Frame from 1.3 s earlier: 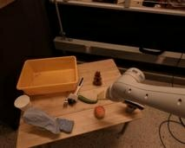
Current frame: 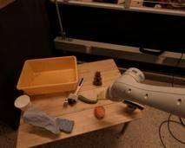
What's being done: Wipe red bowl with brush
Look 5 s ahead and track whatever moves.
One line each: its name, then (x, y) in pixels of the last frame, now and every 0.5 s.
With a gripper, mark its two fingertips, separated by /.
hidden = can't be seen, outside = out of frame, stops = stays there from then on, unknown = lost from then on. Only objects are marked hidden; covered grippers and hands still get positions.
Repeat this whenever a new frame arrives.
robot's right gripper: (99, 97)/(120, 97) (99, 97)/(120, 97) (98, 94)/(119, 95) (87, 81)/(106, 84) (84, 76)/(102, 81) (80, 74)/(97, 80) (81, 74)/(97, 81) (80, 76)/(91, 81) (81, 79)/(88, 82) (77, 78)/(90, 83) (76, 79)/(88, 83)

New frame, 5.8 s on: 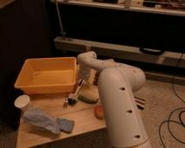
white dish brush with black bristles: (75, 94) (76, 94) (76, 94) (80, 93) (88, 90) (91, 87) (85, 80) (75, 71) (64, 63) (57, 61) (57, 63)
green chili pepper: (88, 100) (88, 100) (88, 100) (89, 100) (93, 101) stops
robot's right gripper: (76, 83)/(87, 86) (80, 84)/(82, 84) (81, 84)/(82, 85) (84, 82)/(85, 83) (94, 75)/(95, 76) (99, 73)/(100, 73) (92, 65)/(93, 66) (85, 58)/(86, 58) (69, 49)/(71, 49) (60, 47)/(61, 47) (60, 49)/(61, 49)

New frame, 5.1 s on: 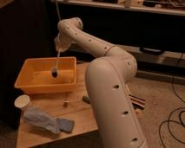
white dish brush with black bristles: (57, 63) (62, 67) (65, 65) (62, 63) (62, 66) (62, 68) (68, 67) (67, 65) (60, 67) (59, 71) (66, 71)
robot's right gripper: (60, 50)/(61, 50) (66, 54)/(67, 54) (69, 52)/(70, 53) (64, 50)/(65, 50) (55, 54)/(56, 55) (58, 56)/(59, 56) (72, 53)/(74, 53) (71, 51)/(72, 51) (61, 52)/(62, 52) (59, 61)/(60, 61) (68, 60)/(70, 60)

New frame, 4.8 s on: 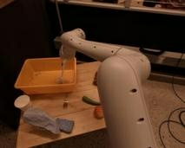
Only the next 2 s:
white dish brush with black bristles: (61, 72) (71, 69) (68, 67) (63, 70) (67, 71)
robot's right gripper: (64, 61)/(65, 61) (75, 56)/(76, 57) (68, 53)/(69, 53) (62, 57)/(63, 57) (70, 61)/(71, 61)

